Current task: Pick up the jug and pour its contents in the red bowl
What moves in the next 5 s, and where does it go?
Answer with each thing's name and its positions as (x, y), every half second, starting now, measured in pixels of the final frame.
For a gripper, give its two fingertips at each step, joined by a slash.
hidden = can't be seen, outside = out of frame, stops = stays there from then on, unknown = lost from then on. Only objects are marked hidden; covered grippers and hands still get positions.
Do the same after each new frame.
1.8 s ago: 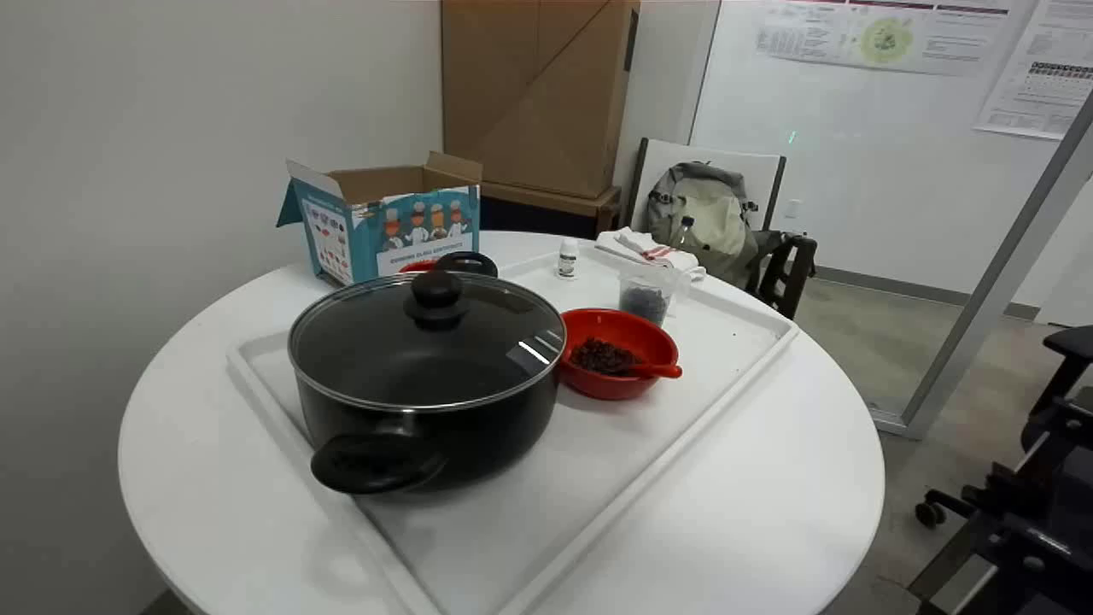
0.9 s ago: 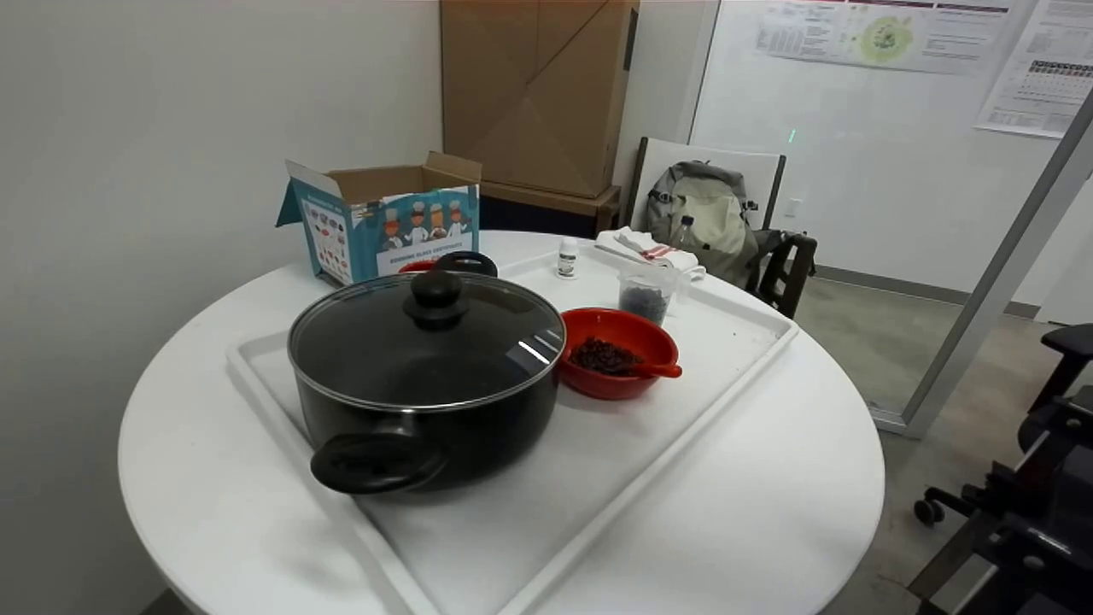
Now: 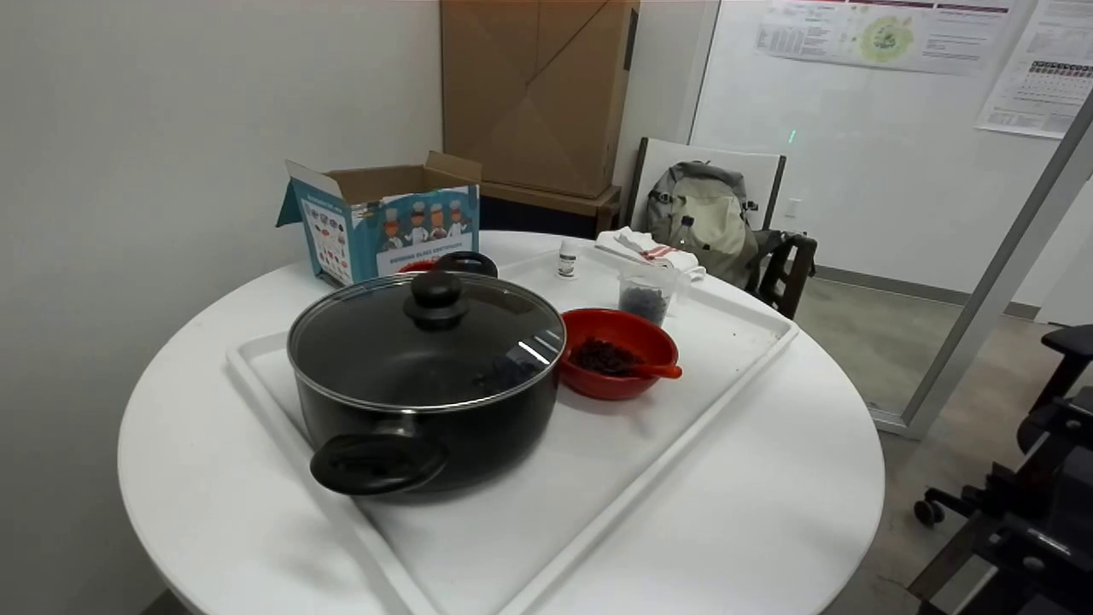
gripper: outside outside (736, 32)/(785, 25) (706, 66)/(760, 60) (699, 108)/(751, 104) (687, 138)/(736, 138) (671, 186)/(716, 191) (669, 204)/(709, 213) (672, 237)/(712, 246) (672, 256)/(713, 265) (670, 266)/(711, 279)

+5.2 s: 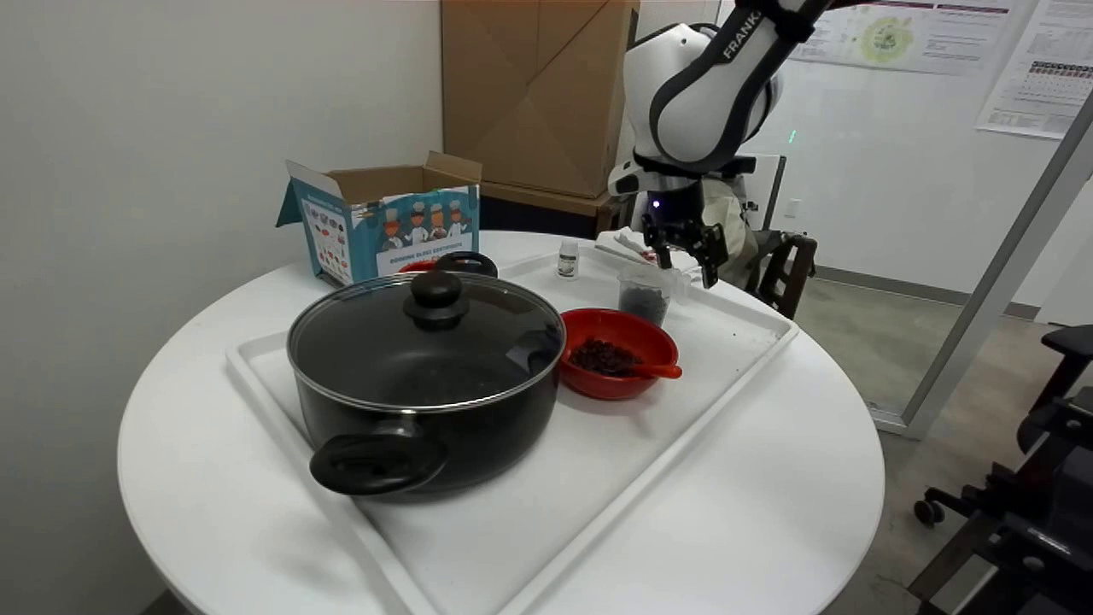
gripper: (668, 271)/(709, 286) (663, 278)/(703, 298) (669, 269)/(708, 289) (672, 268)/(712, 288) (673, 262)/(705, 276) (652, 240)/(690, 261) (674, 270)/(708, 292) (660, 269)/(689, 295) (662, 282)/(677, 298) (664, 289)/(671, 296) (659, 289)/(666, 296)

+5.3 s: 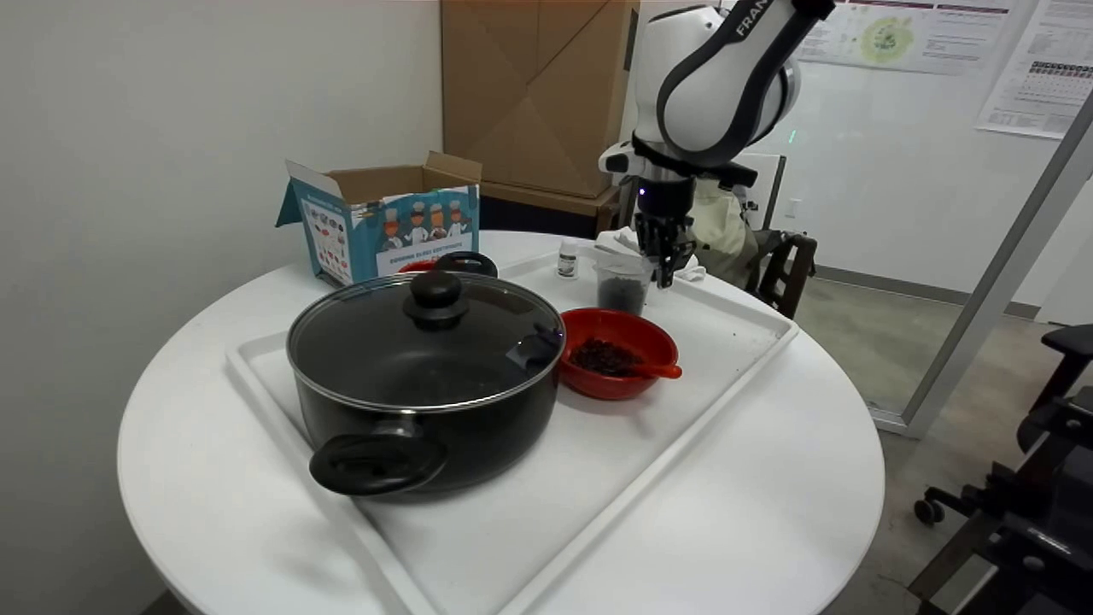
clear plastic jug with dark beans: (623, 285) (625, 254) (625, 249) (623, 267) (619, 271) (634, 271) (649, 273) (648, 276) (645, 265) stops
gripper: (656, 281)/(664, 288) (655, 239)/(665, 245) (651, 224)/(663, 229) (649, 231)/(662, 236) (636, 224)/(651, 229) (639, 208)/(655, 213) (652, 216)/(670, 219) (645, 214)/(664, 217) (641, 197)/(660, 200) (635, 189)/(654, 191) (628, 169)/(647, 171)

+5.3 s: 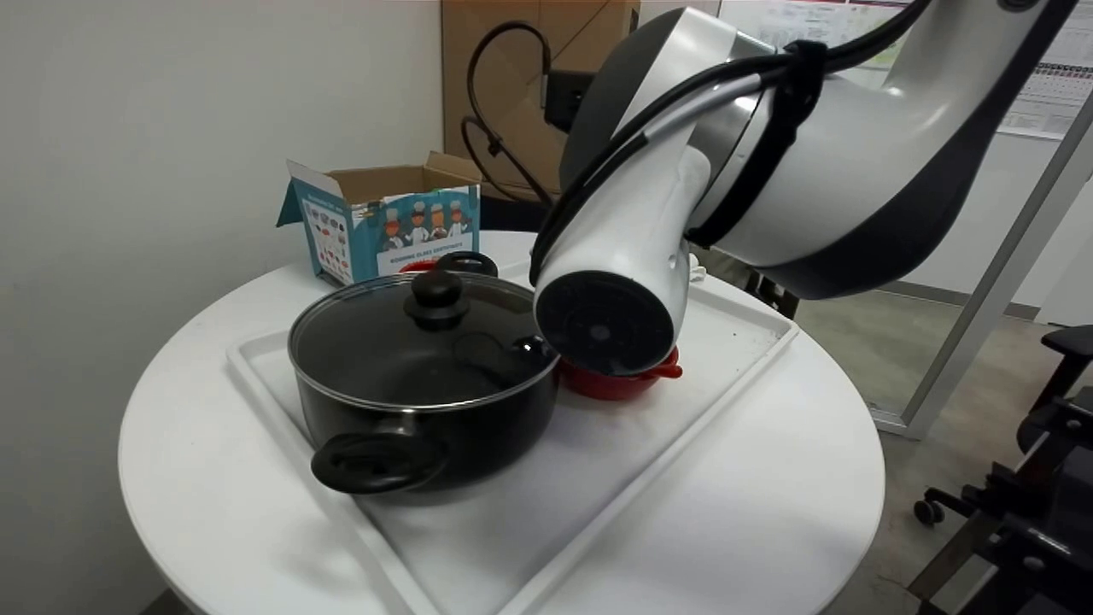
clear plastic jug with dark beans: (642, 268) (642, 272) (658, 263) (675, 266) (655, 272) (634, 272) (647, 253) (658, 240) (667, 251) (676, 273) (687, 296)
gripper: (629, 163)/(648, 166) (633, 164)/(653, 167) (656, 194)/(675, 197) (687, 210)/(703, 216) (681, 229)/(695, 237) (671, 245)/(681, 255) (691, 237)/(697, 247) (702, 239)/(705, 248) (711, 264)/(713, 270) (716, 274)/(717, 280) (730, 295)/(733, 302)

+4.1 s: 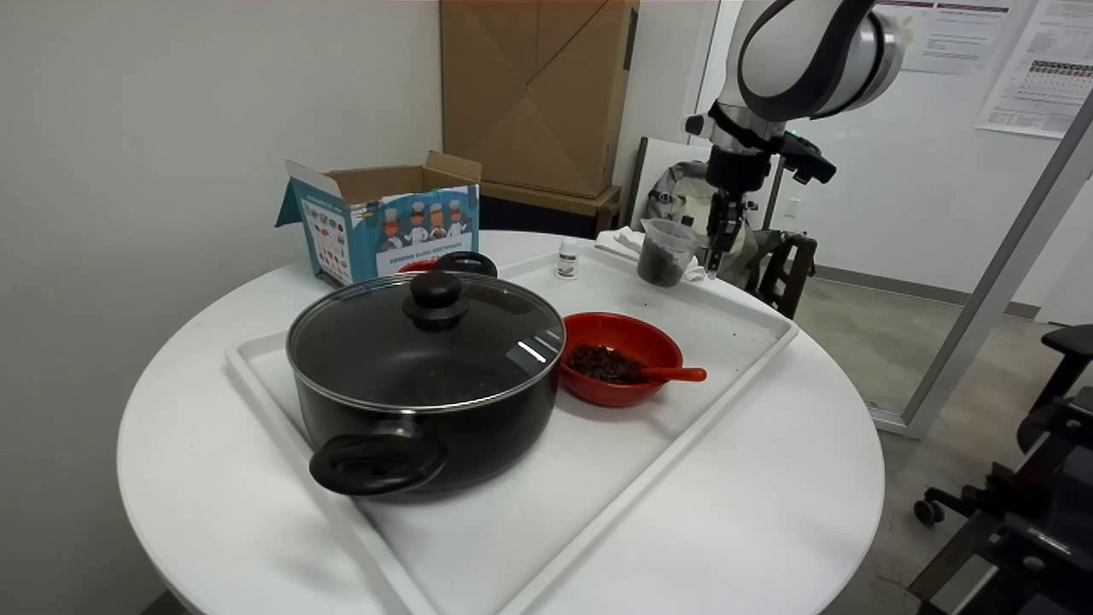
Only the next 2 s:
clear plastic jug with dark beans: (668, 253) (678, 276) (686, 296) (681, 296) (676, 296)
gripper: (710, 266)/(711, 272) (718, 276)/(720, 282) (730, 298)/(733, 305) (710, 281)/(718, 300) (679, 240)/(682, 266)

